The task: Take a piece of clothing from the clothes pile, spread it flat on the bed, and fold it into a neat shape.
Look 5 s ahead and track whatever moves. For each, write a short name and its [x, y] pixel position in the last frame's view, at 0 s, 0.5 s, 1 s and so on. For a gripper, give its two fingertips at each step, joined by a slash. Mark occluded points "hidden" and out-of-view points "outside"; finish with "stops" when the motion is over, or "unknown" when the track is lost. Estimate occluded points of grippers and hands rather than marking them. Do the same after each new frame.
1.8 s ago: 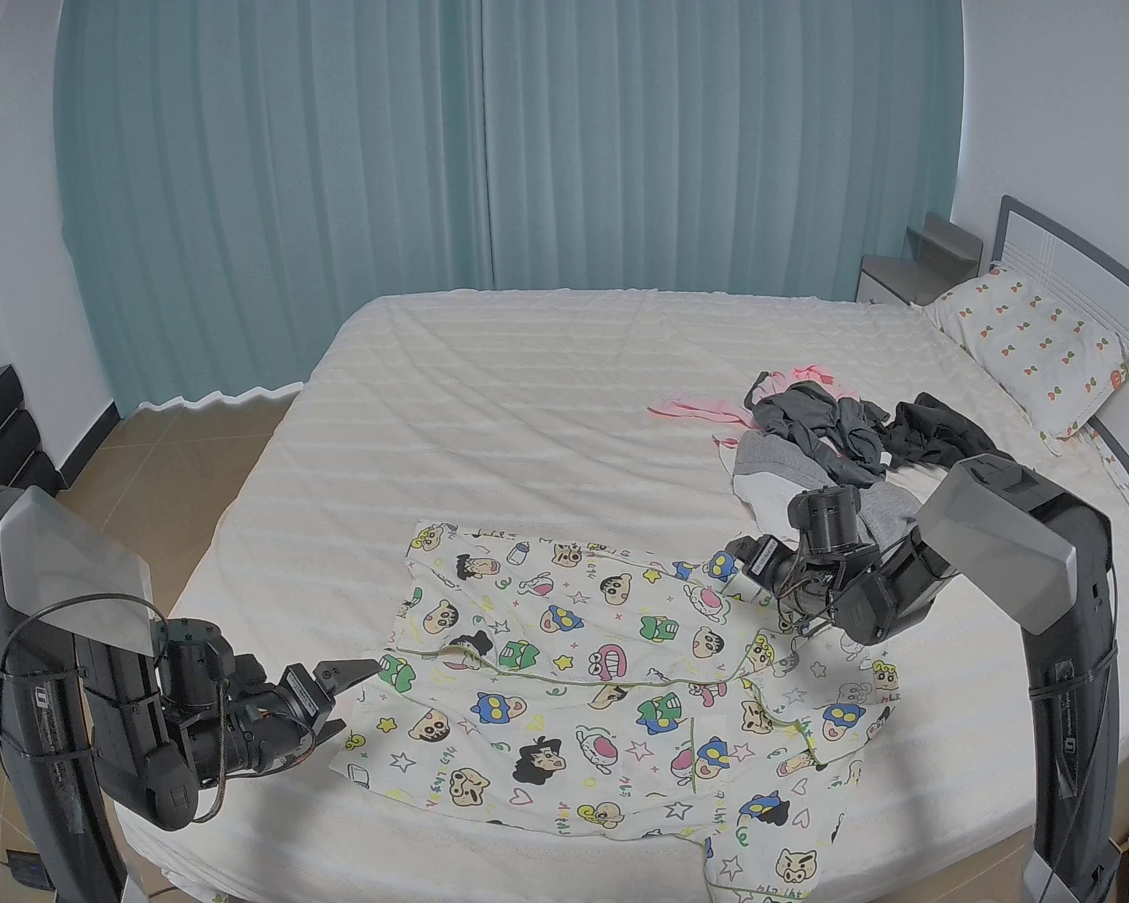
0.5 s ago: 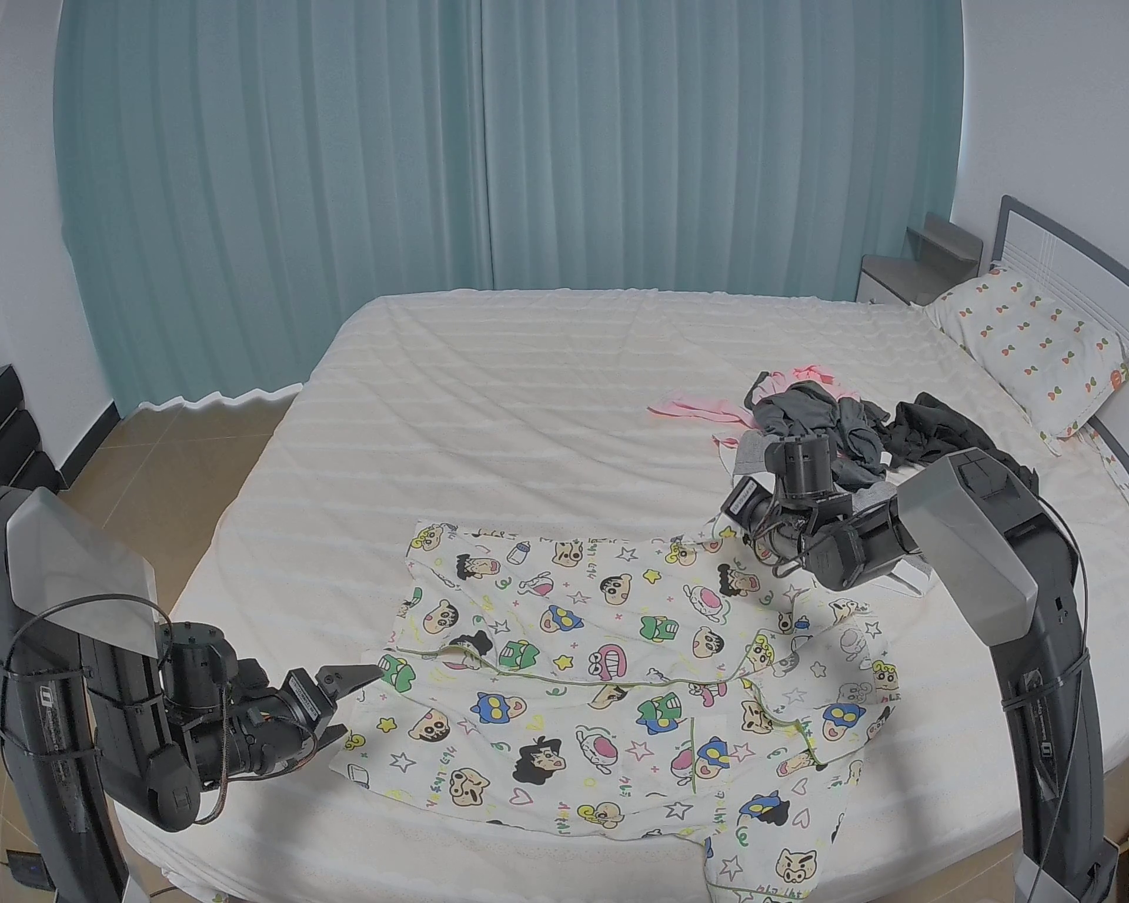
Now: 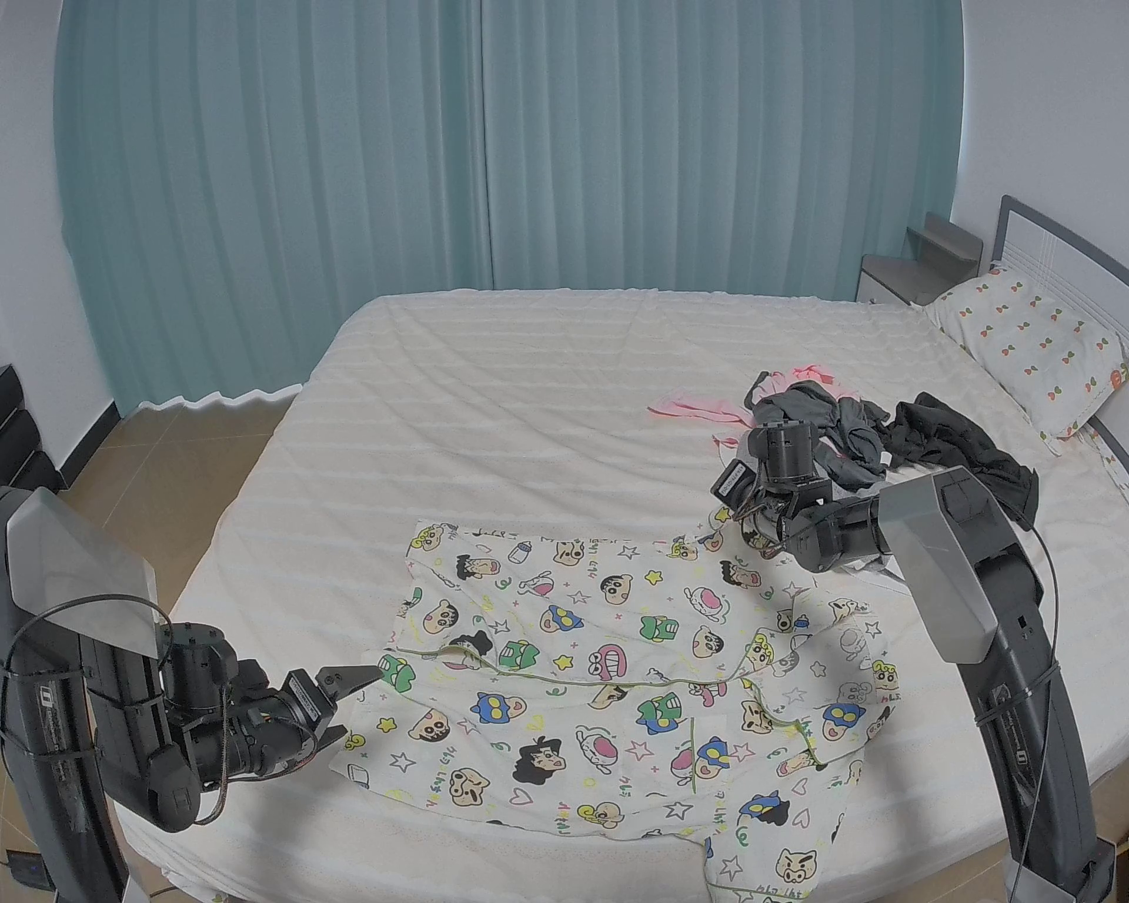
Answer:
robot's right gripper: [723, 488]/[744, 506] [716, 475]/[761, 519] [751, 441]/[784, 494] [759, 428]/[793, 483] [748, 424]/[793, 474] [736, 540]/[789, 571] [742, 470]/[789, 506] [777, 450]/[815, 494] [722, 464]/[764, 511] [693, 505]/[738, 549] [709, 580]/[737, 611]

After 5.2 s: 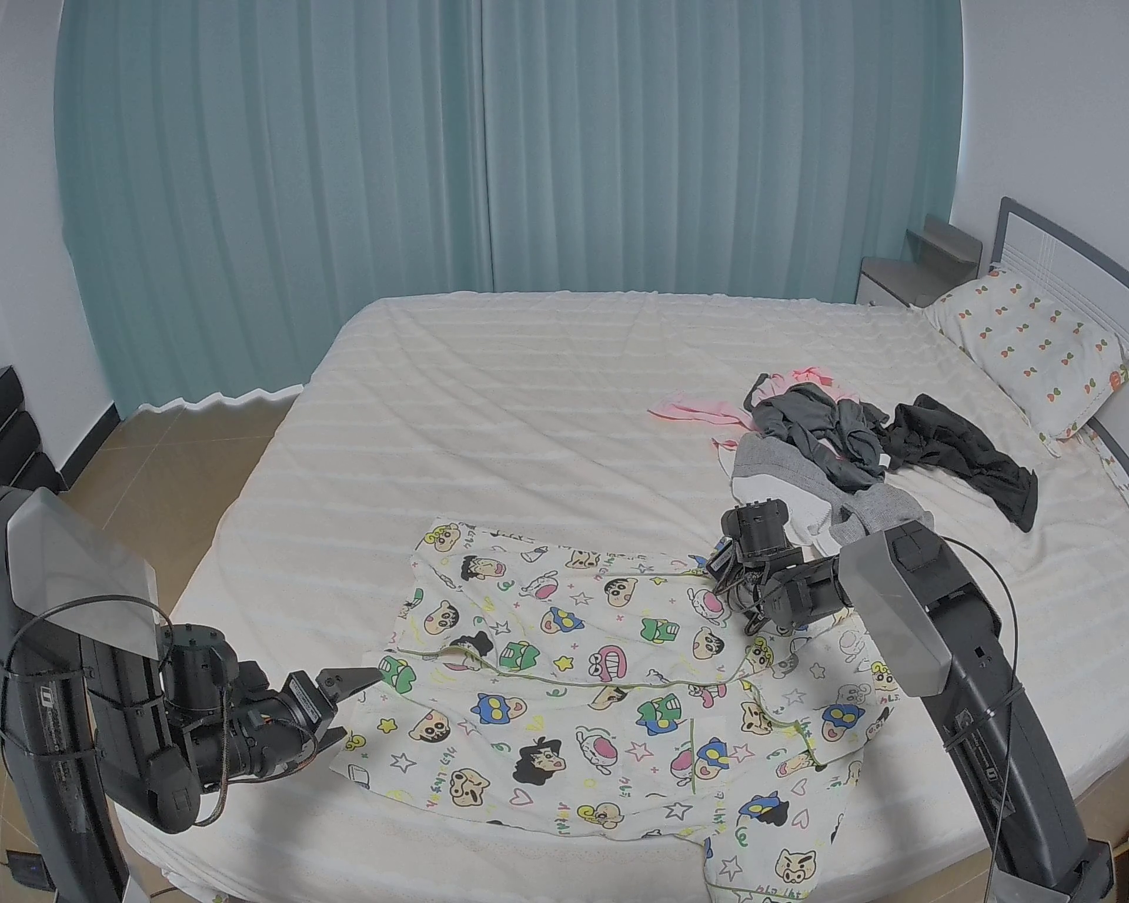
robot's right gripper: [723, 585]/[727, 589] [721, 578]/[726, 584] [708, 570]/[757, 607] [712, 575]/[766, 608] [710, 459]/[768, 498] [714, 464]/[789, 485] [809, 506]/[909, 497] [966, 497]/[1075, 467] outside outside outside

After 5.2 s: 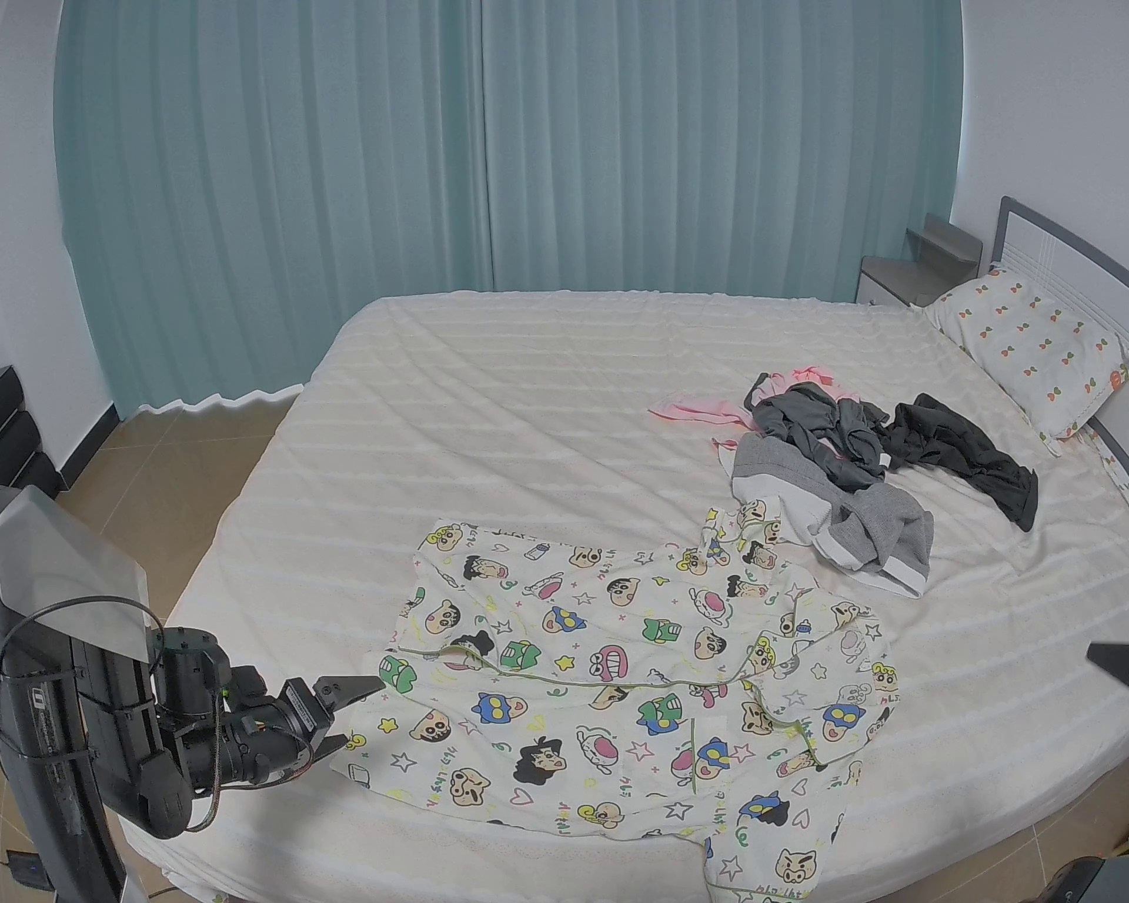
robot's left gripper: [343, 738]/[379, 686] [317, 725]/[349, 675] [314, 720]/[345, 671] [314, 717]/[346, 668] [280, 652]/[304, 600] [251, 759]/[290, 733] [222, 857]/[262, 873] [127, 801]/[184, 855] [54, 746]/[129, 782] [33, 746]/[105, 765] [35, 748]/[106, 765]
robot's right gripper: [1073, 671]/[1122, 677] [959, 794]/[1018, 773] [1020, 763]/[1083, 753] [1057, 747]/[1117, 725] [1022, 801]/[1084, 737] [1016, 806]/[1074, 742] [1023, 781]/[1062, 741] [1028, 791]/[1078, 740] [1046, 775]/[1109, 729] stops

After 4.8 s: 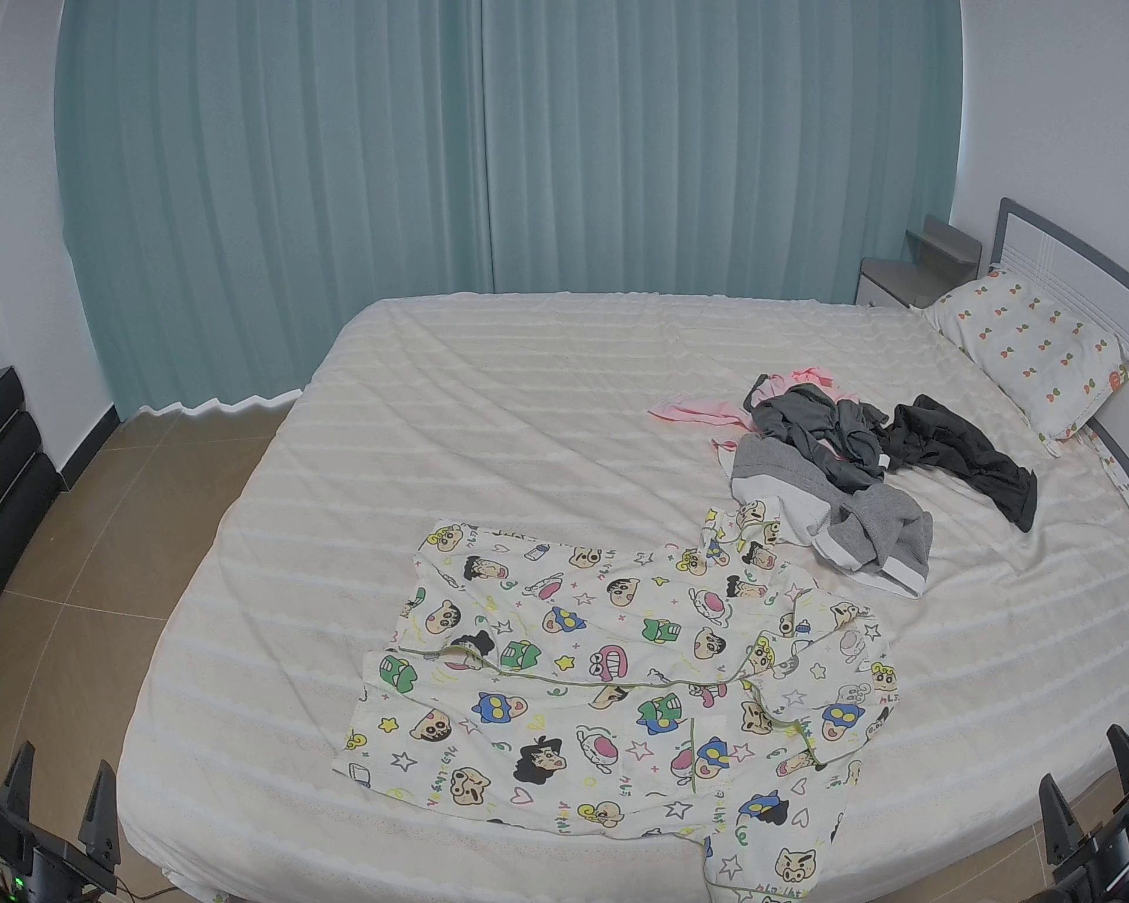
cartoon-print pajama shirt: [637, 688] [635, 658] [634, 651] [633, 647] [633, 647] [633, 647] [633, 647] [632, 647] [630, 647] stops
robot's left gripper: [35, 747]/[107, 766] [30, 742]/[97, 757] [89, 711]/[157, 740] [213, 719]/[290, 720] [298, 733]/[380, 718] [337, 727]/[418, 711] [341, 729]/[420, 714] [358, 735]/[391, 728] [362, 741]/[365, 741] [351, 754]/[354, 753] [351, 760]/[354, 760]
robot's right gripper: [1048, 774]/[1110, 728] [1055, 768]/[1115, 724] [1077, 701]/[1122, 663] [977, 679]/[1026, 664] [848, 659]/[902, 672] [815, 687]/[862, 709] [810, 714]/[858, 736] [803, 733]/[854, 751] [779, 777]/[837, 784] [745, 825]/[813, 813] [755, 822]/[779, 817]

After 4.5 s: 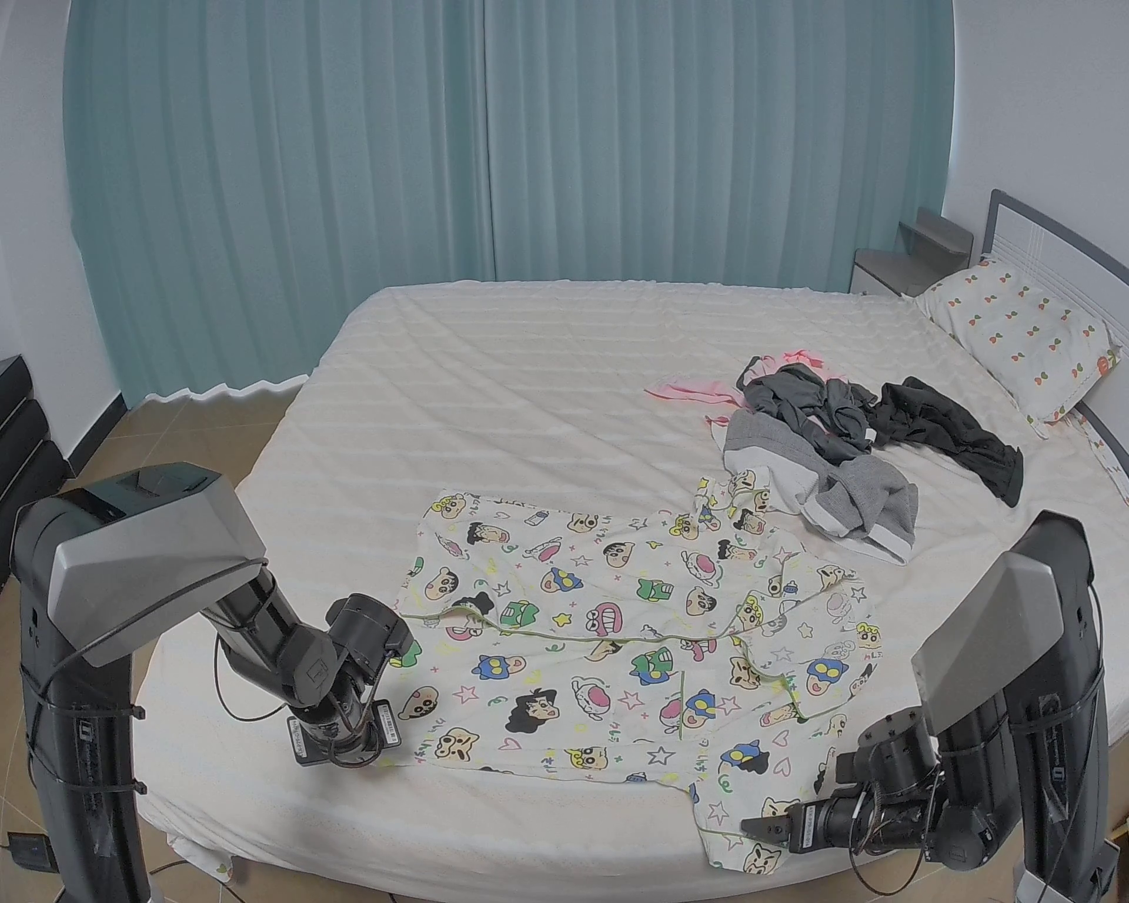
cartoon-print pajama shirt: [626, 649] [624, 653] [622, 658] [620, 665] [618, 690] [617, 694] [619, 677] [621, 655] [623, 633] [625, 642] [628, 651]
robot's left gripper: [351, 754]/[354, 753] [351, 760]/[354, 760] [348, 767]/[351, 766] [345, 789]/[348, 789] [340, 825]/[343, 825] [339, 828]/[342, 828] [361, 748]/[364, 748] [361, 657]/[364, 655] [343, 656]/[346, 655] [322, 691]/[325, 690] [316, 716]/[319, 715]
robot's right gripper: [745, 825]/[813, 813] [755, 822]/[779, 817] [787, 816]/[790, 816] [813, 832]/[816, 832] [836, 851]/[839, 850] [842, 849]/[845, 848] [844, 767]/[846, 766] [846, 689]/[849, 689] [869, 692]/[871, 692] [887, 725]/[889, 725] [900, 748]/[903, 748]

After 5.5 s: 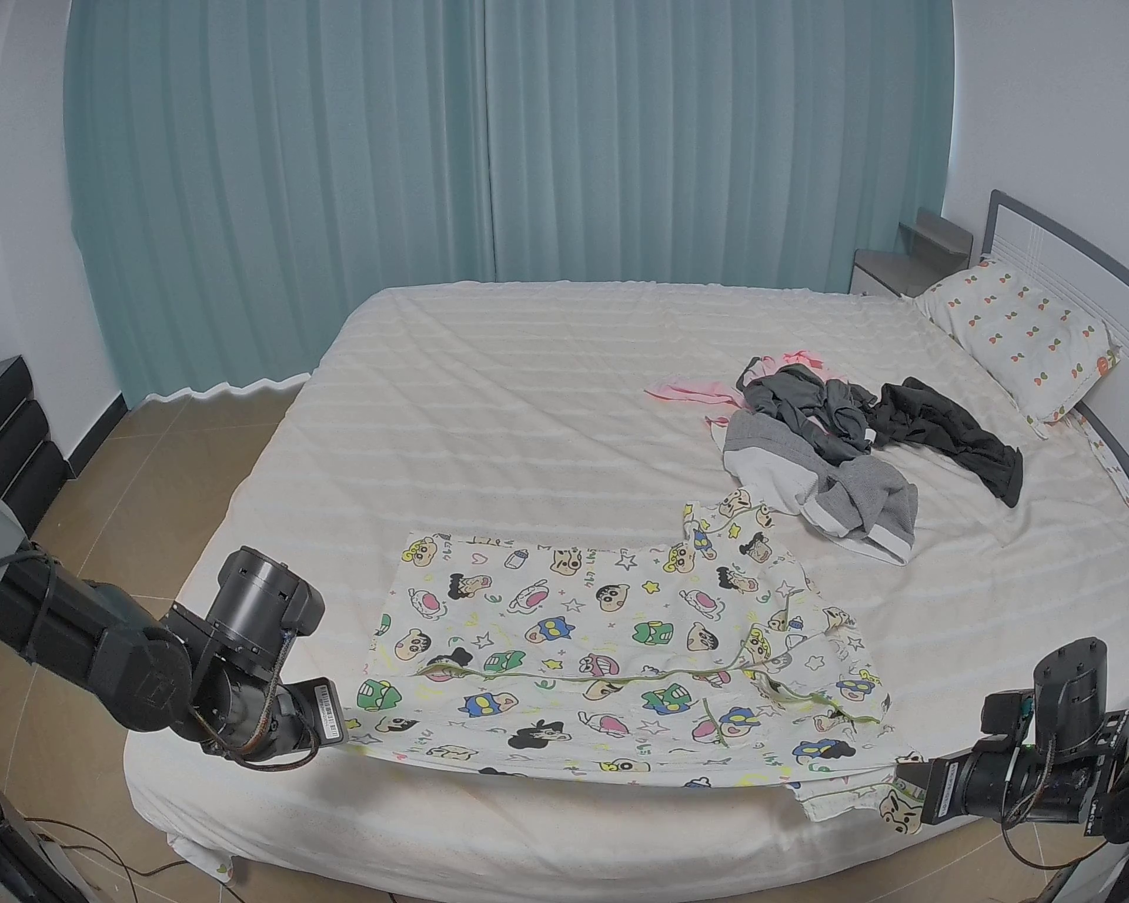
robot's left gripper: [307, 730]/[310, 730] [334, 682]/[338, 681] [361, 653]/[365, 652] [374, 639]/[377, 639] [388, 635]/[391, 635] [357, 639]/[423, 620] [318, 610]/[384, 575] [304, 671]/[358, 606] [308, 702]/[333, 621] [310, 725]/[332, 644] [311, 730]/[334, 650]
robot's right gripper: [905, 764]/[908, 763] [894, 732]/[897, 731] [866, 712]/[869, 712] [843, 689]/[846, 689] [827, 683]/[830, 683] [785, 665]/[855, 672] [821, 635]/[885, 664] [792, 682]/[849, 728] [773, 709]/[827, 751] [783, 707]/[833, 748] [820, 728]/[823, 730]

